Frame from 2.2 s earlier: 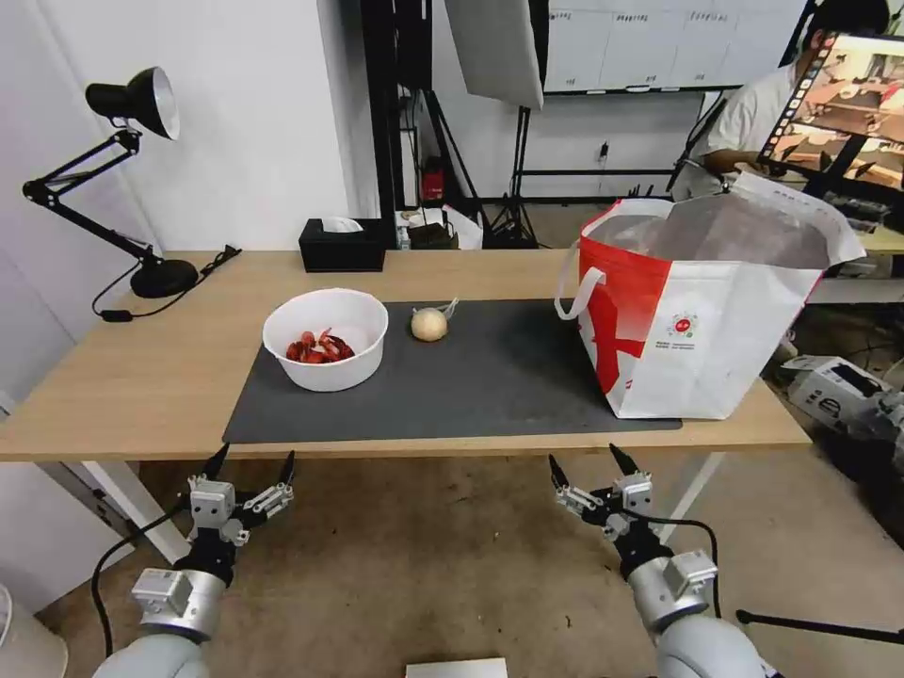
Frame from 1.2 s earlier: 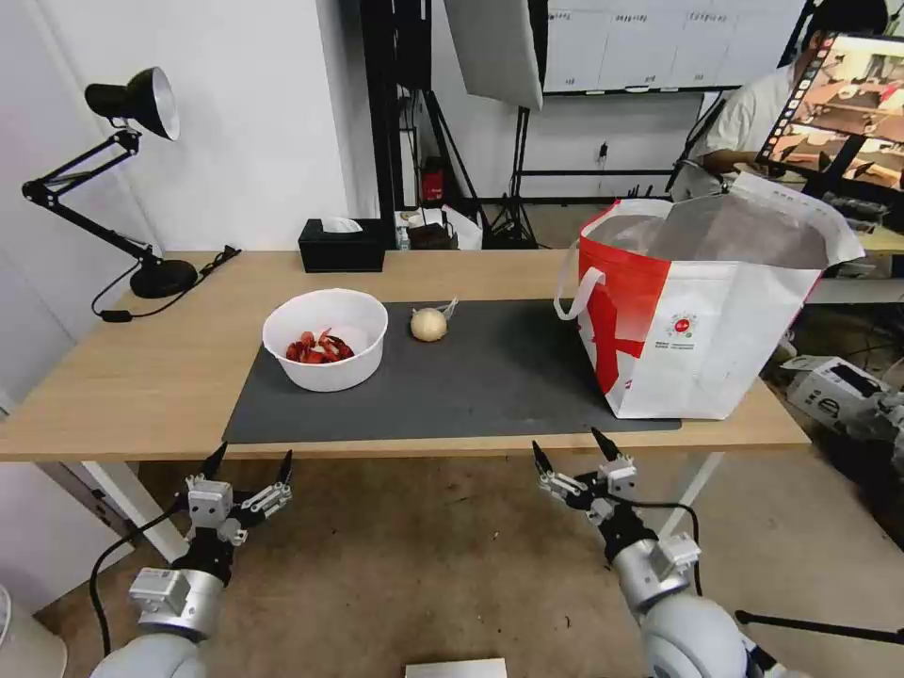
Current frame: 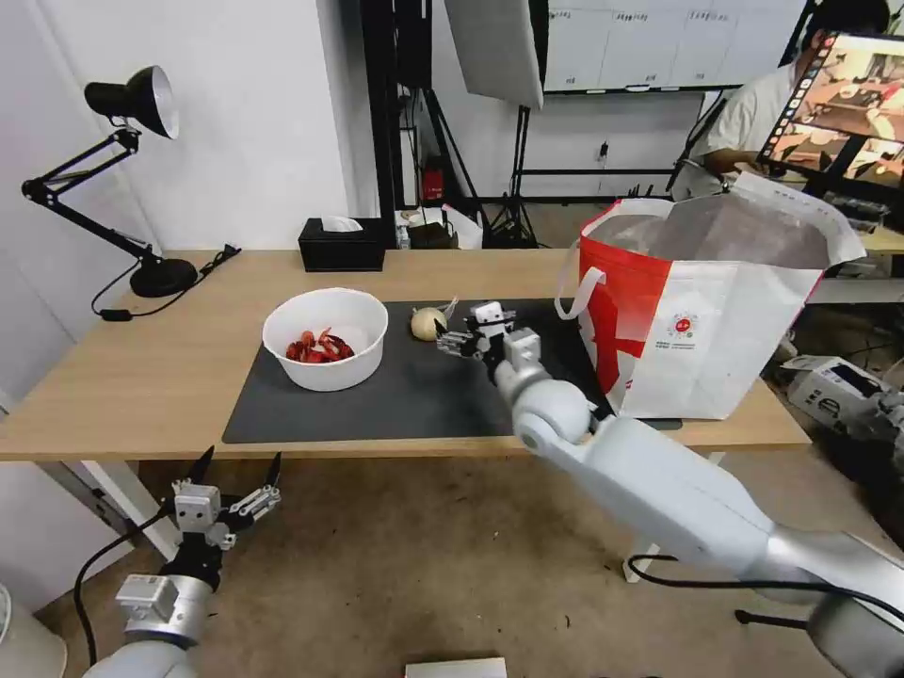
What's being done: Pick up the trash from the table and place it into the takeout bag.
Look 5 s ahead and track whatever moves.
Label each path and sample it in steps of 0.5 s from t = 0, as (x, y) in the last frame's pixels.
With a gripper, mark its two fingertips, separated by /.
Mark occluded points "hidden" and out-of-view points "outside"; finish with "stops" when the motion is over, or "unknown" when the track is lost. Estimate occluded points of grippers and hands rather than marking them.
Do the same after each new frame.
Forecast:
pale onion: (429, 325) (429, 325) (429, 325) (429, 325) (428, 318) (451, 308) (518, 233) (595, 210) (672, 187) hidden hidden
robot's right gripper: (486, 302)/(436, 320) (462, 301)/(416, 317) (443, 306)/(401, 324) (443, 314)/(401, 331) (432, 316)/(410, 325) (453, 307)/(449, 308) (516, 239)/(510, 240) (645, 177)/(638, 177) (687, 189)/(675, 190) (718, 194)/(663, 196) (721, 204)/(641, 206)

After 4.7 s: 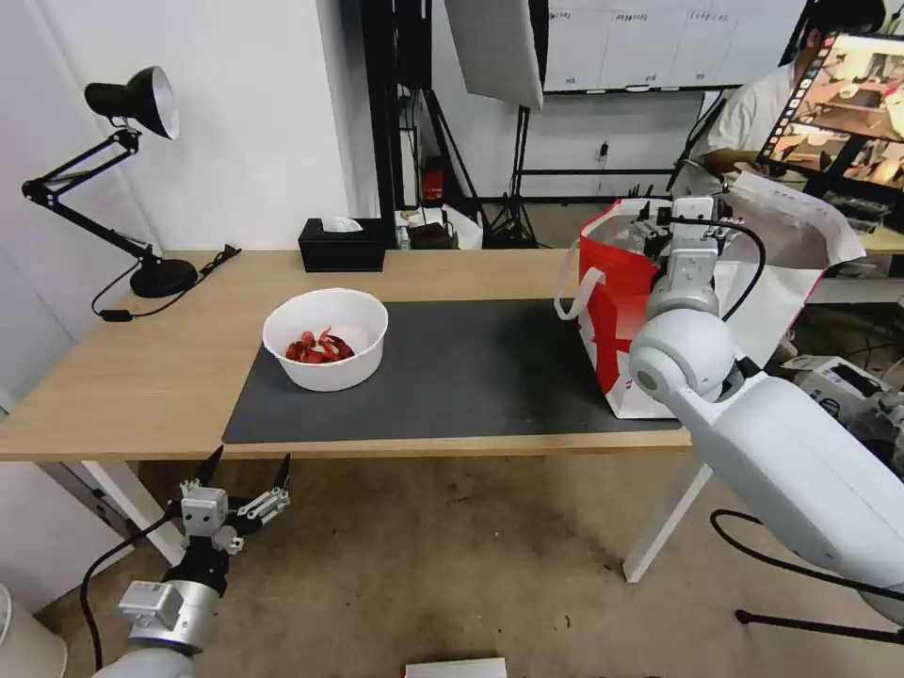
robot's left gripper: (219, 450)/(289, 457) (214, 450)/(285, 456) (215, 446)/(286, 452) (217, 445)/(288, 451) (220, 450)/(291, 456) (219, 453)/(290, 459) (221, 444)/(292, 451) (196, 355)/(265, 359) (223, 336)/(279, 332) (202, 345)/(254, 331) (237, 335)/(285, 321)
robot's right gripper: (723, 201)/(651, 203) (719, 201)/(639, 203) (638, 249)/(571, 256) (627, 347)/(568, 365) (636, 432)/(577, 444) (629, 442)/(571, 453) stops

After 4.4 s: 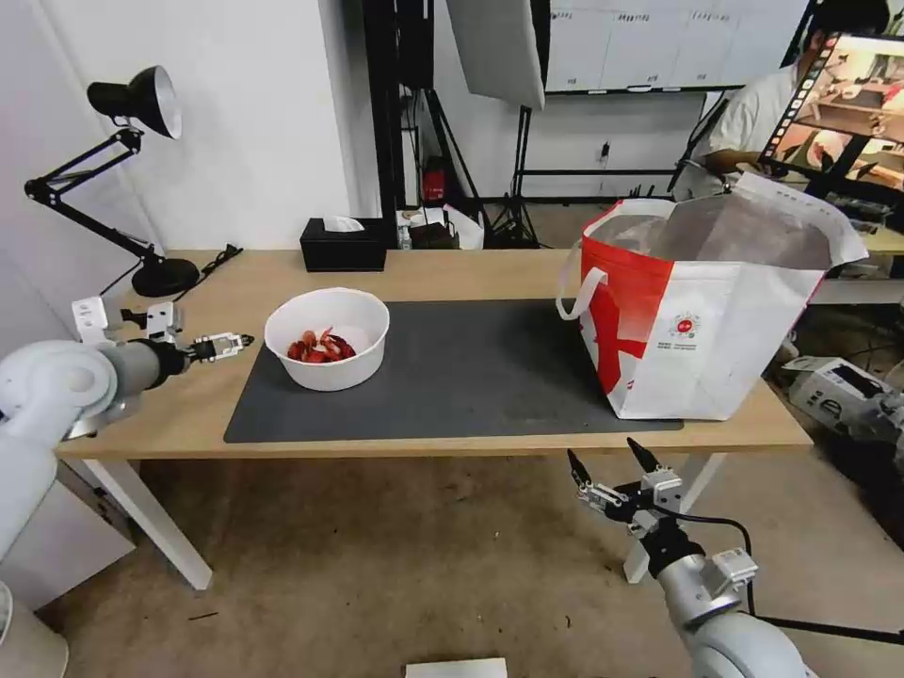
white bowl with crayfish shells: (326, 339) (326, 339) (326, 339) (326, 339) (325, 342) (325, 338) (334, 299) (364, 249) (444, 210) (524, 170) (618, 138)
robot's left gripper: (199, 348)/(252, 336) (232, 337)/(280, 322) (241, 330)/(291, 319) (248, 341)/(296, 331) (257, 339)/(282, 333) (274, 330)/(275, 330) (277, 273)/(277, 273) (300, 227)/(300, 227) (368, 220)/(368, 220) (465, 148)/(465, 148) (534, 112)/(534, 112)

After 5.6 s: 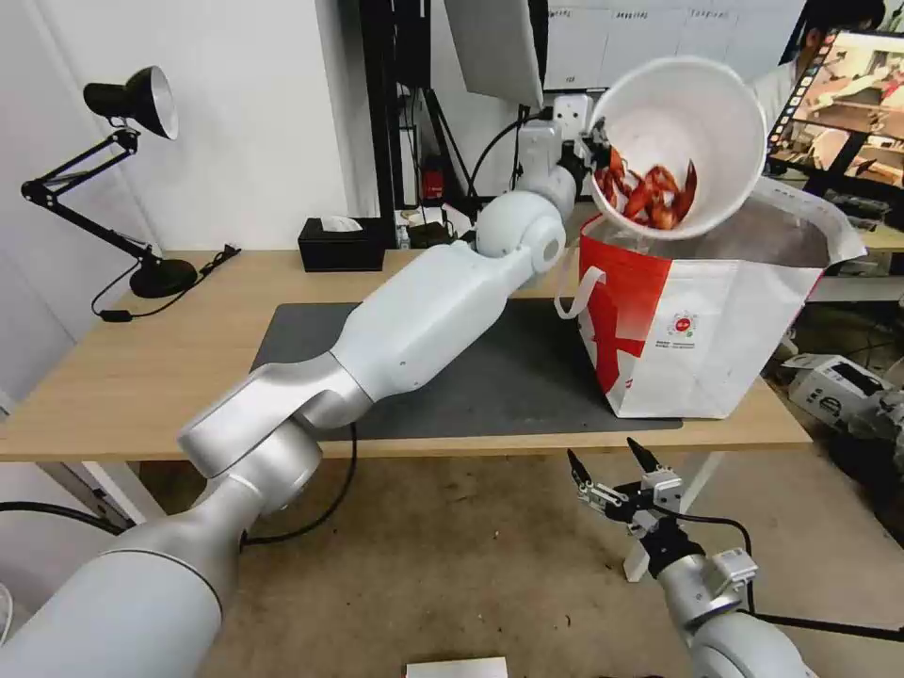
white bowl with crayfish shells: (677, 148) (698, 181) (707, 215) (681, 254) (701, 266) hidden hidden hidden hidden hidden hidden
robot's left gripper: (599, 116)/(599, 116) (623, 149)/(623, 149) (653, 162)/(656, 163) (642, 173)/(681, 185) (637, 181)/(701, 202) (639, 181)/(702, 204) (608, 187)/(668, 209) (508, 220)/(563, 240) (404, 273)/(455, 294) (334, 338)/(387, 358) (269, 378)/(330, 392)

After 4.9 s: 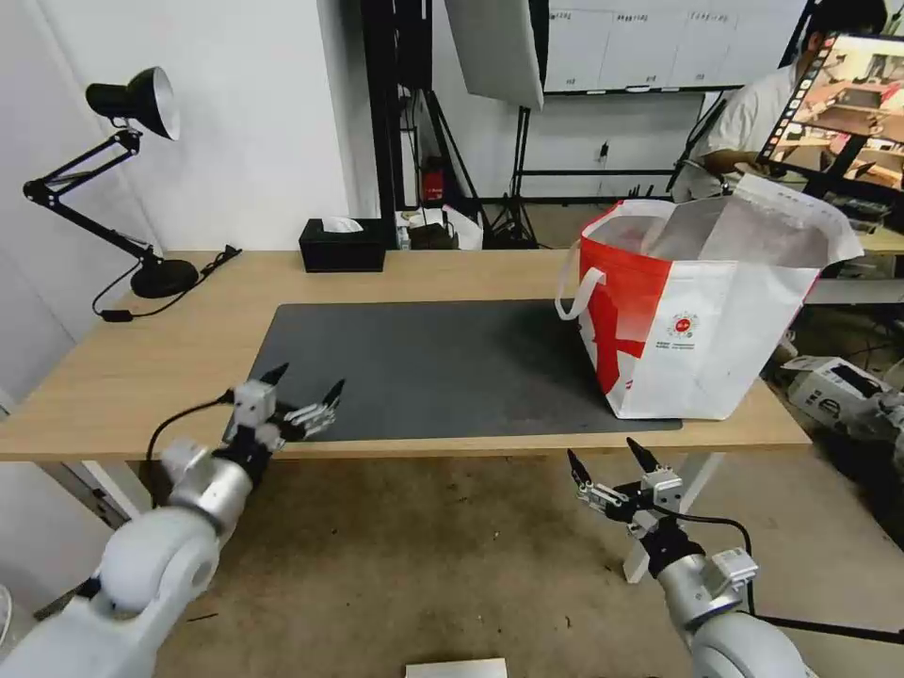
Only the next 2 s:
robot's left gripper: (282, 367)/(341, 382) (231, 400)/(301, 407) (225, 436)/(299, 439) (210, 466)/(285, 466) (212, 477)/(286, 475)

